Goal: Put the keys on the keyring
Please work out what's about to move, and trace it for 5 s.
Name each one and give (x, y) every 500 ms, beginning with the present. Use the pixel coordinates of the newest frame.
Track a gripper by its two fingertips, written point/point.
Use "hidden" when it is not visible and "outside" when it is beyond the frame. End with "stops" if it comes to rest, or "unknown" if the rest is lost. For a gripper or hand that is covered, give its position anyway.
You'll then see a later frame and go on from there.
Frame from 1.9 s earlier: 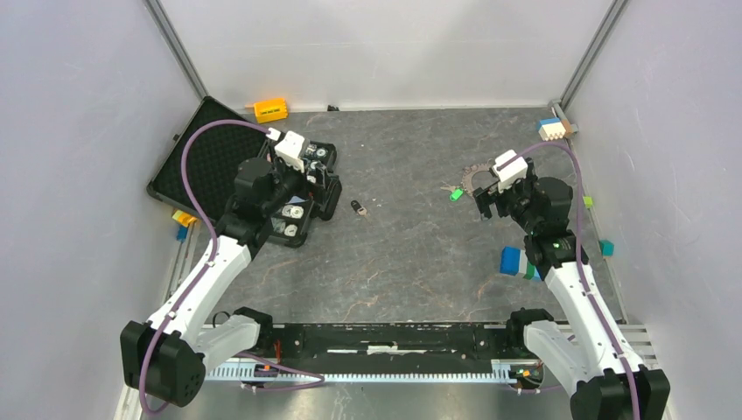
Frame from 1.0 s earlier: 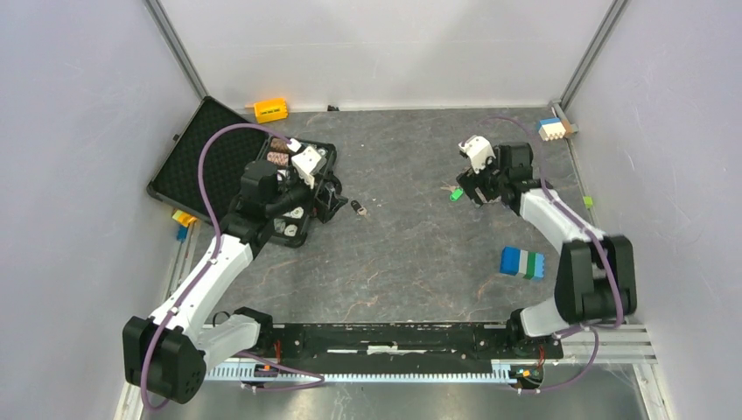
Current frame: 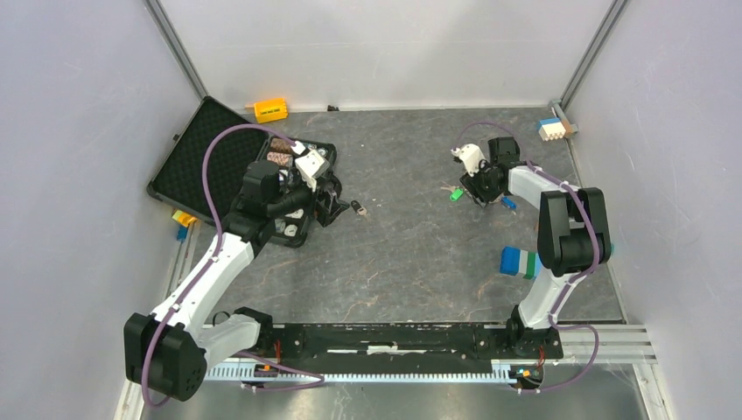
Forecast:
large metal keyring with green-tagged key: (477, 182) (477, 182) (477, 182) (477, 182) (477, 182) (477, 182) (477, 182) (477, 182) (477, 182) (476, 181) (462, 215)
robot's left gripper: (328, 181)/(349, 203) (329, 181)/(349, 204) (329, 182)/(349, 204) (329, 182)/(349, 204) (330, 182)/(349, 205) (330, 182)/(349, 205) (330, 182)/(350, 205) (330, 182)/(350, 205) (331, 182)/(350, 205) (331, 182)/(350, 205) (364, 185)/(376, 212)
robot's right gripper: (477, 201)/(487, 192) (483, 197)/(490, 192) (483, 205)/(489, 199) (488, 203)/(493, 198) (491, 197)/(494, 194) (486, 199)/(496, 193) (489, 199)/(498, 195) (494, 201)/(501, 199) (493, 199)/(496, 198) (493, 196)/(493, 196) (475, 202)/(475, 202)

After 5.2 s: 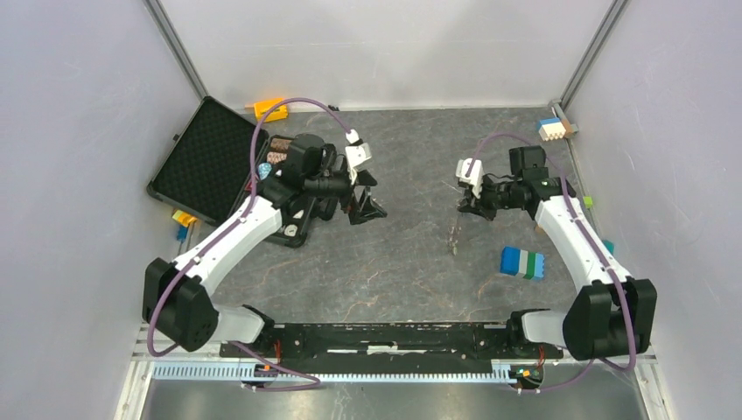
large metal keyring with green-tagged key: (454, 233) (424, 246) (415, 256) (411, 256) (407, 253) (403, 250) (403, 260) (398, 262) (407, 257) (405, 251) (403, 250)
robot's left gripper: (378, 185)/(387, 213) (407, 192)/(409, 213) (408, 231)/(406, 239) (408, 232)/(408, 233) (408, 231)/(408, 231) (400, 230)/(400, 230) (400, 232)/(400, 232) (400, 241)/(400, 241) (404, 236)/(404, 236) (403, 236)/(403, 236) (403, 229)/(402, 239)
robot's right gripper: (459, 207)/(459, 207) (426, 221)/(426, 221) (410, 229)/(410, 229) (408, 229)/(408, 229) (409, 231)/(409, 226) (413, 243)/(411, 229) (413, 256)/(411, 236) (411, 245)/(409, 229) (407, 242)/(406, 233) (407, 236)/(407, 236) (409, 229)/(409, 229)

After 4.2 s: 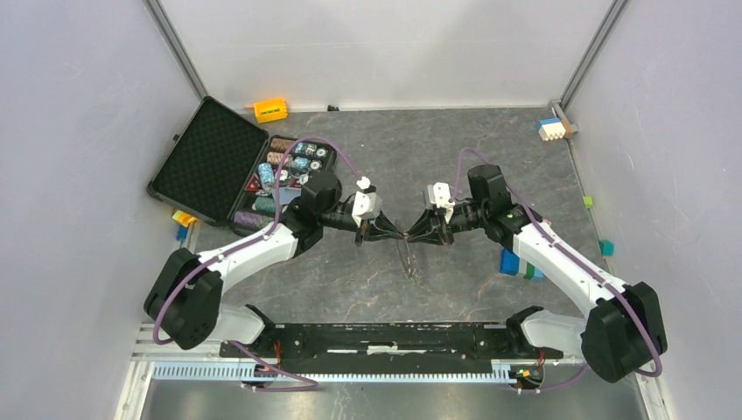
large metal keyring with green-tagged key: (406, 252) (404, 251) (402, 249) (400, 248) (400, 250) (399, 252) (395, 254) (391, 252) stops
robot's left gripper: (404, 236)/(404, 236) (403, 235)/(403, 235) (402, 215)/(400, 235) (398, 217)/(398, 227) (398, 231)/(398, 234) (400, 233)/(400, 233) (395, 225)/(395, 225) (392, 229)/(392, 229) (393, 228)/(393, 228) (392, 225)/(393, 234) (381, 206)/(383, 227)
robot's right gripper: (407, 239)/(406, 234) (407, 234)/(407, 234) (408, 228)/(408, 228) (406, 228)/(406, 228) (402, 232)/(402, 232) (401, 233)/(401, 233) (403, 234)/(403, 218) (399, 228)/(399, 217) (395, 232)/(395, 225) (394, 228)/(394, 228) (392, 223)/(392, 223)

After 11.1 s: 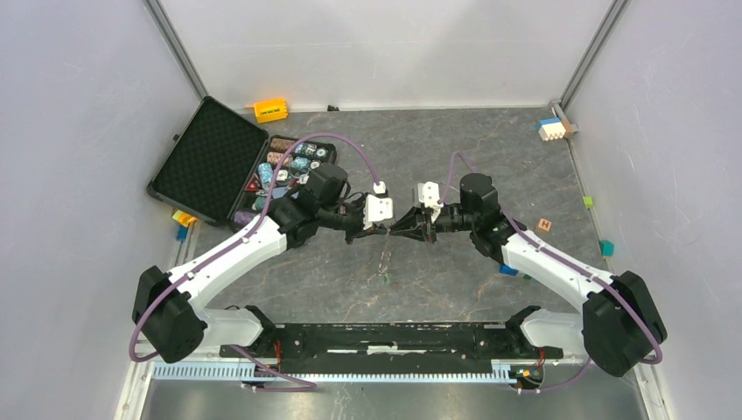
robot's left gripper: (387, 232)/(387, 232) (386, 227)/(386, 233) (378, 214)/(377, 234) (390, 220)/(387, 236) (393, 232)/(393, 234) (390, 233)/(388, 241) (392, 232)/(391, 236) (393, 231)/(392, 236) (394, 230)/(393, 237) (393, 222)/(392, 235) (393, 230)/(392, 233)

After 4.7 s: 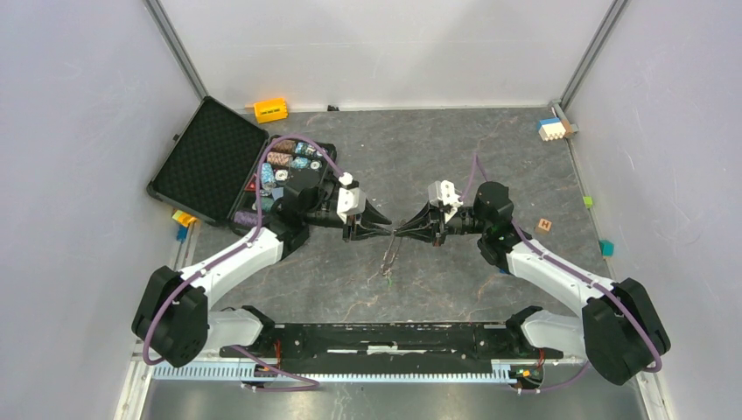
large metal keyring with green-tagged key: (392, 253) (390, 254) (394, 257) (393, 259) (391, 264) (388, 265) (387, 266) (391, 264) (395, 263) (405, 266) (414, 266)
robot's left gripper: (392, 224)/(391, 232) (393, 232)/(393, 234) (393, 234)/(393, 234) (391, 238)/(391, 238) (391, 242)/(391, 242) (391, 242)/(391, 242) (392, 242)/(392, 242) (393, 240)/(393, 240) (390, 235)/(388, 251) (380, 222)/(375, 250) (380, 234)/(374, 257)
robot's right gripper: (394, 231)/(394, 231) (394, 230)/(394, 230) (395, 231)/(395, 230) (395, 237)/(395, 231) (395, 241)/(394, 235) (395, 243)/(394, 237) (394, 246)/(394, 241) (393, 243)/(393, 241) (396, 243)/(396, 243) (407, 251)/(407, 251) (415, 257)/(415, 257)

